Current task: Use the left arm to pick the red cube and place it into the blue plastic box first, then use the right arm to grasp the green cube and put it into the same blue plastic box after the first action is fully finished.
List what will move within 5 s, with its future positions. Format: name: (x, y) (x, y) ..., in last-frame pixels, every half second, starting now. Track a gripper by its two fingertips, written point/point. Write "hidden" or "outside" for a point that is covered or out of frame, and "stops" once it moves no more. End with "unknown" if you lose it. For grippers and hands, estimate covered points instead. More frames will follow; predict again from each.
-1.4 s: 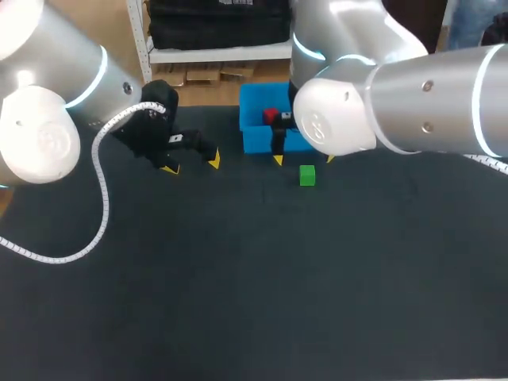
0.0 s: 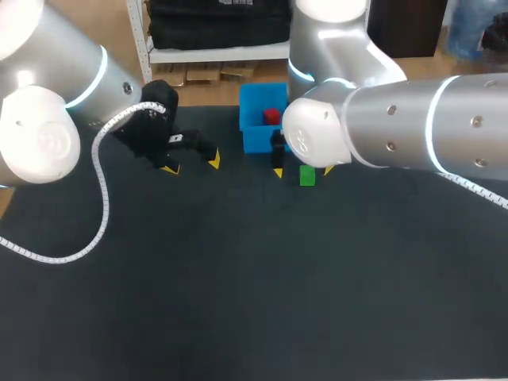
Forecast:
green cube: (307, 175) (307, 175) (307, 175) (307, 175) (307, 175) (308, 175) (310, 168) (313, 149) (316, 133) (319, 117) (320, 106)
robot's right gripper: (283, 176)/(323, 173) (287, 174)/(327, 172) (286, 181)/(326, 179) (286, 180)/(326, 179) (287, 182)/(325, 180) (300, 182)/(314, 181) (302, 175)/(316, 175) (304, 157)/(318, 156) (306, 142)/(321, 141) (309, 125)/(325, 124) (313, 111)/(328, 110)

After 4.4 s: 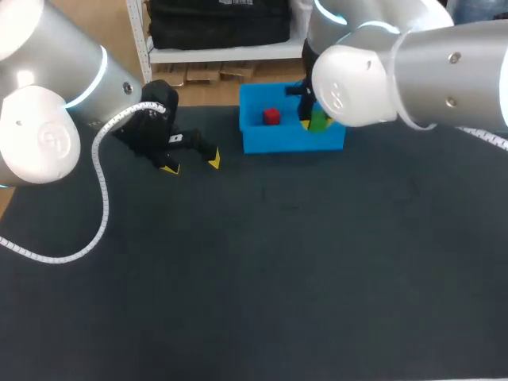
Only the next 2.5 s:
green cube: (318, 120) (320, 108) (321, 96) (321, 85) (312, 76) (308, 71)
robot's right gripper: (308, 128)/(323, 127) (312, 113)/(327, 112) (314, 99)/(329, 98) (311, 92)/(326, 90) (302, 83)/(316, 81) (299, 79)/(313, 78)

